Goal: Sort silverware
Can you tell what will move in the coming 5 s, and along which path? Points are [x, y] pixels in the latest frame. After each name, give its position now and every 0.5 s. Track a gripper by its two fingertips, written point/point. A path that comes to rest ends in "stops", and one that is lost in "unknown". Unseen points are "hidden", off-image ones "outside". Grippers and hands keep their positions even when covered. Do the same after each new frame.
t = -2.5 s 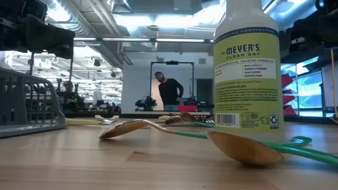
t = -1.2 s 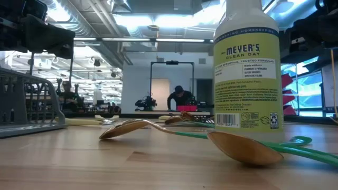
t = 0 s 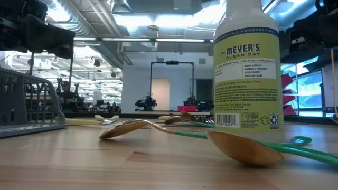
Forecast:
robot's left gripper: [73, 37]/[73, 37] [73, 37]/[73, 37] [73, 37]/[73, 37] [73, 37]/[73, 37] [73, 37]/[73, 37] [79, 40]/[79, 40] stops
robot's right gripper: [296, 24]/[296, 24] [296, 24]/[296, 24] [296, 24]/[296, 24] [296, 24]/[296, 24] [296, 24]/[296, 24] [296, 24]/[296, 24] [296, 24]/[296, 24] [296, 23]/[296, 23] [295, 24]/[295, 24] [283, 29]/[278, 31] [284, 18]/[267, 27]

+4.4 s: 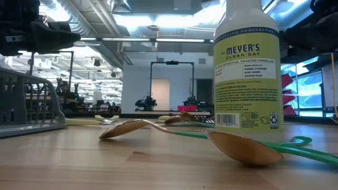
Meyer's spray bottle: [248, 66] [248, 66] [248, 66] [248, 66] [244, 65] [242, 65] [241, 65] [241, 65] [238, 65] [235, 63] [229, 53]
robot's right gripper: [284, 34]/[281, 35] [282, 21]/[269, 28] [290, 8]/[259, 31] outside/[251, 30] outside/[227, 24] outside/[198, 15] outside/[191, 14] outside/[193, 11] outside/[198, 6] outside/[200, 3] outside

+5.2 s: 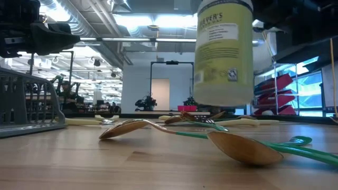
Meyer's spray bottle: [224, 45] [210, 43] [204, 50] [208, 61] [217, 71] [227, 77] [237, 78] [241, 79] [243, 80] [245, 82] [251, 87]
robot's right gripper: outside [194, 3]/[188, 14] [190, 28]/[188, 35] [196, 43]/[197, 48] [204, 58]/[208, 60] [216, 63]/[222, 64] [230, 67]/[237, 68] [233, 67]/[241, 68] [234, 69]/[241, 70] [237, 69]/[245, 70] [241, 74]/[249, 75]

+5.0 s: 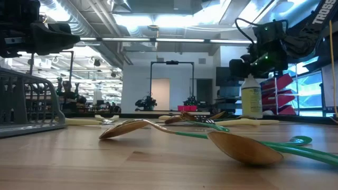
robot's right gripper: [241, 74]/[249, 75] [242, 74]/[250, 74] [240, 74]/[247, 74] [238, 74]/[250, 74] [238, 77]/[253, 77] [238, 76]/[256, 76] [241, 71]/[260, 70] [236, 63]/[257, 63] [225, 48]/[240, 57] [216, 32]/[218, 48] [222, 10]/[212, 34]

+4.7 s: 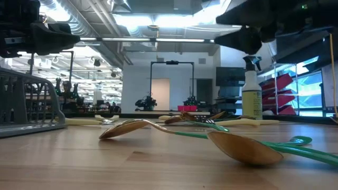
robot's left gripper: [79, 41]/[79, 41] [79, 41]/[79, 41] [79, 41]/[79, 41] [77, 40]/[77, 40] outside outside outside outside outside outside [81, 1]/outside
robot's right gripper: [215, 22]/[213, 41] [231, 10]/[214, 35] [241, 33]/[218, 48] [241, 34]/[218, 48] [240, 35]/[218, 48] [240, 35]/[218, 48] [241, 30]/[218, 49] stops

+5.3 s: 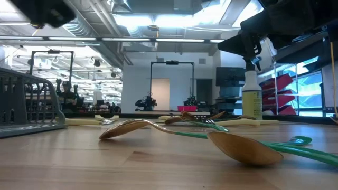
gray cutlery basket: [27, 103] [27, 103] [29, 103] [40, 103] [51, 103] [55, 103] [58, 103] [63, 103] [65, 103] [67, 103] [70, 103]
gold spoon with green handle: [205, 136] [205, 136] [205, 136] [205, 136] [206, 136] [210, 136] [217, 136] [232, 135] [234, 135] [236, 135] [241, 135]
robot's left gripper: [31, 27]/[26, 24] outside outside outside [15, 78]/[9, 77] [18, 78]/[12, 77] [35, 73]/[29, 72] [48, 73]/[43, 72] [51, 74]/[46, 72] [58, 74]/[54, 73] [69, 74]/[66, 73]
robot's right gripper: [239, 28]/[218, 47] [237, 29]/[217, 48] [237, 29]/[217, 47] [237, 29]/[217, 48] [225, 32]/[211, 54] [120, 15]/[132, 45] [69, 30]/[98, 60] [55, 38]/[93, 63] [61, 54]/[100, 77] [59, 54]/[98, 78] [53, 71]/[92, 88]

